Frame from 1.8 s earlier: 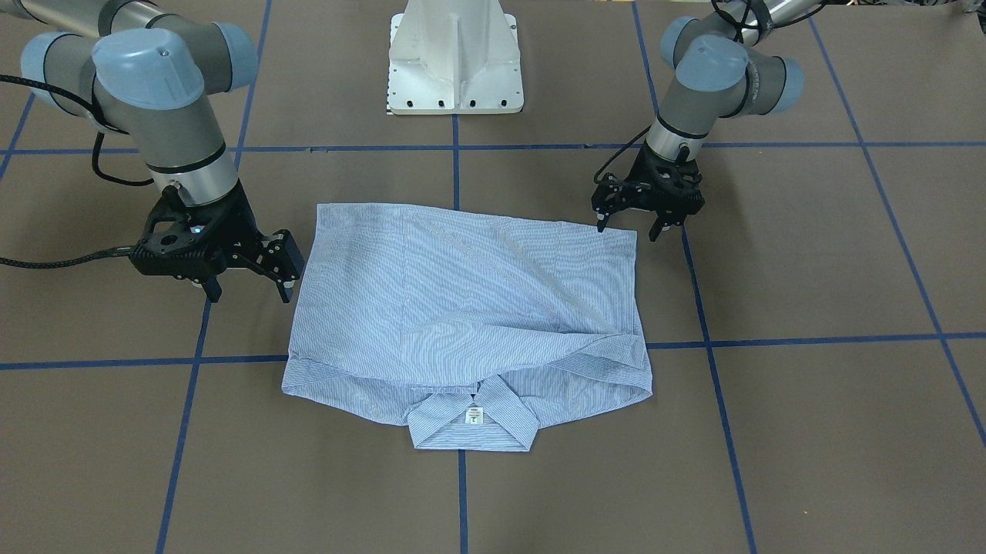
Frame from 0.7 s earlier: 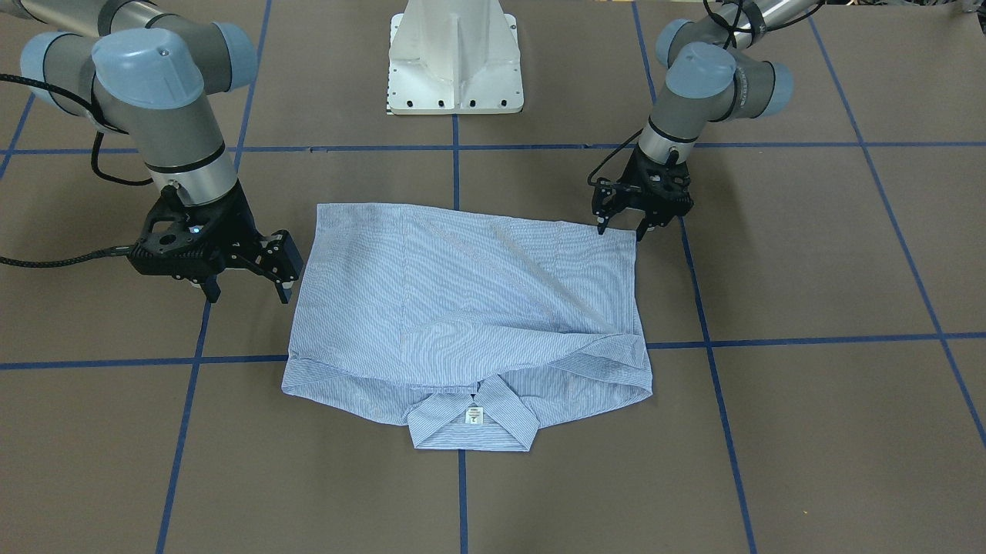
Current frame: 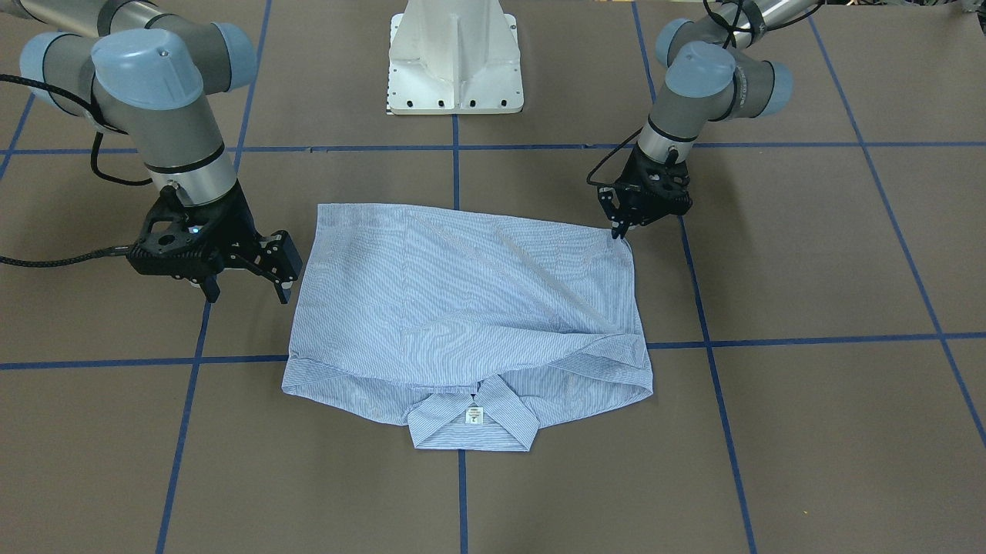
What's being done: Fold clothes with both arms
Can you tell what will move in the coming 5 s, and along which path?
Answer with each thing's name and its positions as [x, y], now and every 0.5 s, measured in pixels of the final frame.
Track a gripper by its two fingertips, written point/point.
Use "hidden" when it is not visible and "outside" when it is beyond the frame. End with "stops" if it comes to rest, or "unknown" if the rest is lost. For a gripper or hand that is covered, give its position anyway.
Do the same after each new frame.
light blue striped shirt: [468, 317] [487, 327] [505, 337] [522, 367] [522, 376] stops
robot's left gripper: [622, 238]/[613, 236] [627, 242]/[626, 242] [688, 322]/[687, 322] [688, 456]/[687, 456] [687, 489]/[668, 485] [720, 439]/[659, 423] [721, 429]/[660, 413] [729, 419]/[669, 404] [731, 416]/[671, 401] [731, 416]/[671, 400] [725, 410]/[664, 394]
robot's right gripper: [285, 300]/[220, 299] [288, 299]/[223, 298] [294, 296]/[229, 296] [307, 291]/[243, 292] [347, 277]/[286, 275] [404, 247]/[353, 237] [422, 236]/[377, 223] [431, 252]/[386, 238] [426, 260]/[390, 249] [423, 259]/[414, 256] [422, 250]/[421, 250]

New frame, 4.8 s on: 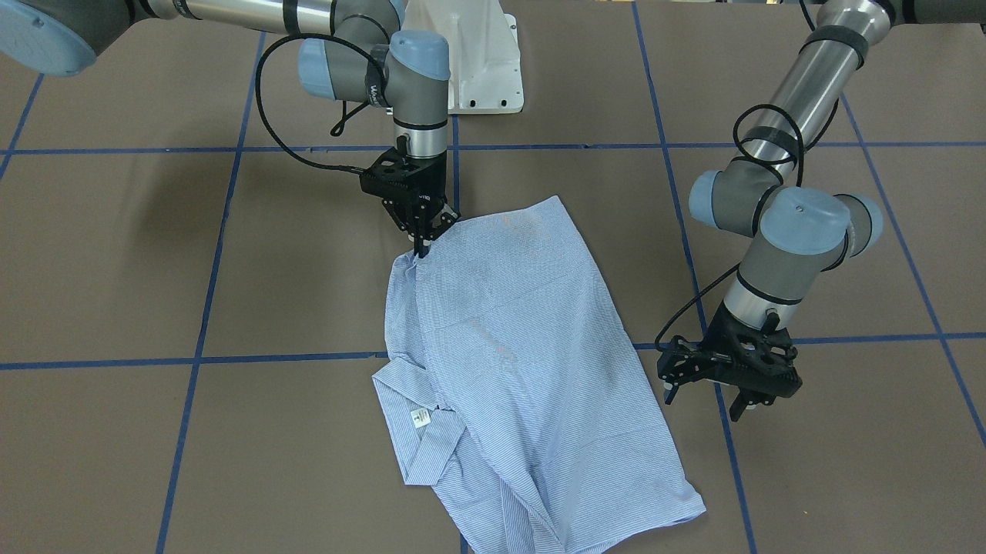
robot's left gripper: [731, 416]/[670, 400] [697, 362]/[641, 346] [630, 222]/[585, 206] [588, 202]/[551, 194] [570, 216]/[538, 212] [568, 212]/[535, 208] [567, 202]/[533, 199] [565, 199]/[534, 197] [562, 198]/[533, 196] [558, 199]/[536, 197] [546, 197]/[545, 197]
robot's right gripper: [422, 256]/[421, 256] [420, 232]/[419, 231] [418, 219]/[417, 219] stops

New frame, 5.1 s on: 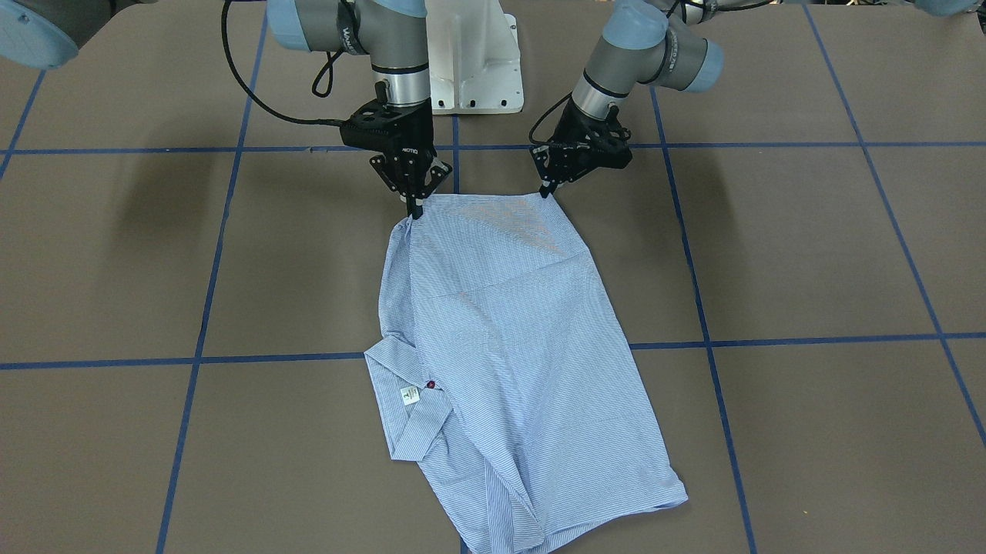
light blue striped shirt: [513, 377] [492, 317] [472, 257] [465, 251] [470, 288] [474, 301] [476, 313] [475, 323] stops
robot's left gripper: [545, 197]/[545, 197] [536, 144]/[536, 144] [541, 66]/[540, 66] [547, 144]/[546, 144] [586, 232]/[585, 232] [578, 306]/[577, 306] [579, 344]/[579, 344] [590, 358]/[589, 358] [614, 361]/[585, 358] [671, 317]/[611, 302] [777, 263]/[711, 240]
robot's right gripper: [416, 218]/[415, 218] [397, 170]/[396, 169] [373, 94]/[371, 94] [377, 151]/[375, 151] [398, 224]/[397, 224] [429, 309]/[428, 309] [423, 345]/[422, 345] [414, 357]/[413, 356] [409, 368]/[388, 362] [346, 357]/[280, 346] [138, 306]/[62, 311]

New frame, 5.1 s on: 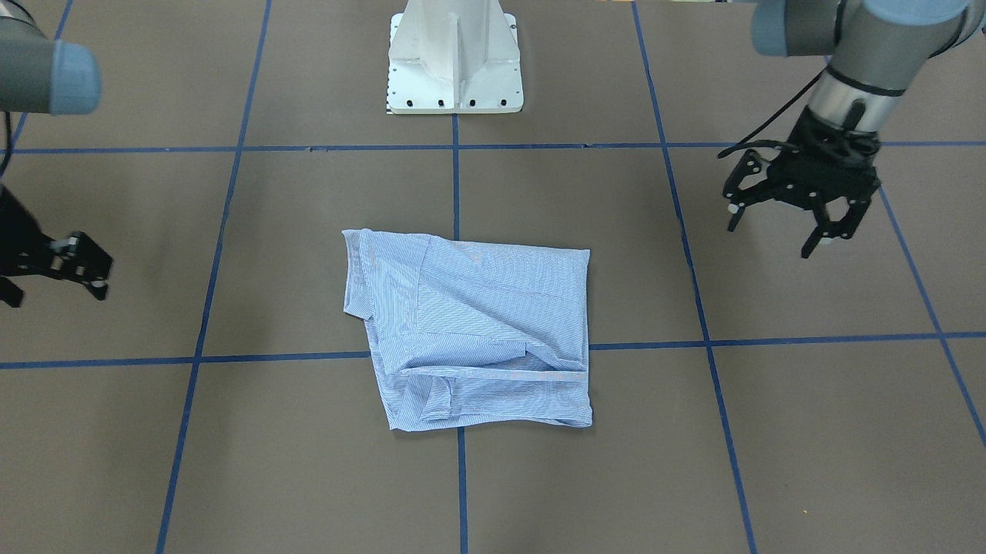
robot's left gripper: [799, 256]/[732, 232] [919, 236]/[846, 216] outside/[941, 199] outside/[954, 160] outside outside stops
robot's right gripper: [103, 295]/[25, 303] outside outside stops

